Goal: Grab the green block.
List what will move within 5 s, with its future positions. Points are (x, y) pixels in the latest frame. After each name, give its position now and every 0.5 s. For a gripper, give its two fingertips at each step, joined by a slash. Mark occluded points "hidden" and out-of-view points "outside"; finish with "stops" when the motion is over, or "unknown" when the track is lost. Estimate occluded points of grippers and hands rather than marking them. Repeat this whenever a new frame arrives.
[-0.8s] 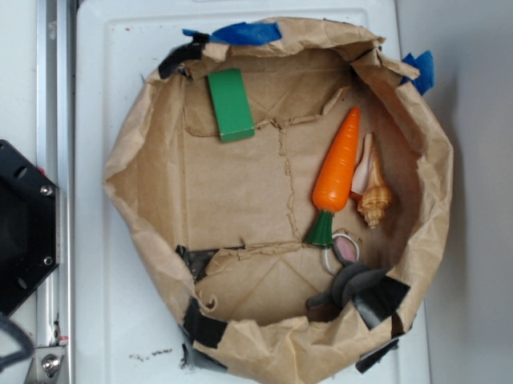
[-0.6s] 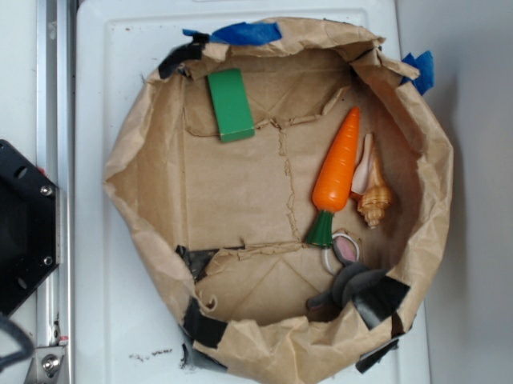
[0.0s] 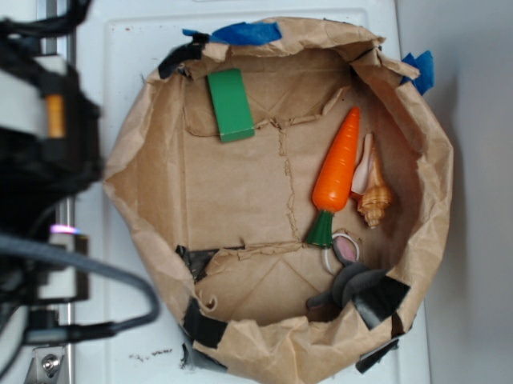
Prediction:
robot's right gripper: (75, 147)/(70, 275) (227, 141)/(182, 247) (277, 113)/(212, 192) (277, 88)/(221, 152) (275, 83)/(220, 145) (276, 84)/(221, 145) (288, 134)/(228, 189) (279, 150)/(213, 191) (258, 133)/(190, 166) (260, 113)/(193, 147) (276, 114)/(213, 144)

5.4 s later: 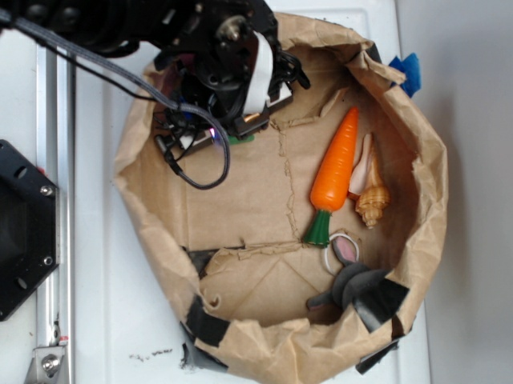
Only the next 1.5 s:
green block: (232, 108) (229, 117) (226, 127) (223, 134)
robot's right gripper: (271, 124)/(212, 151) (264, 129)/(218, 150) (273, 142)/(228, 181) (275, 146)/(253, 220)

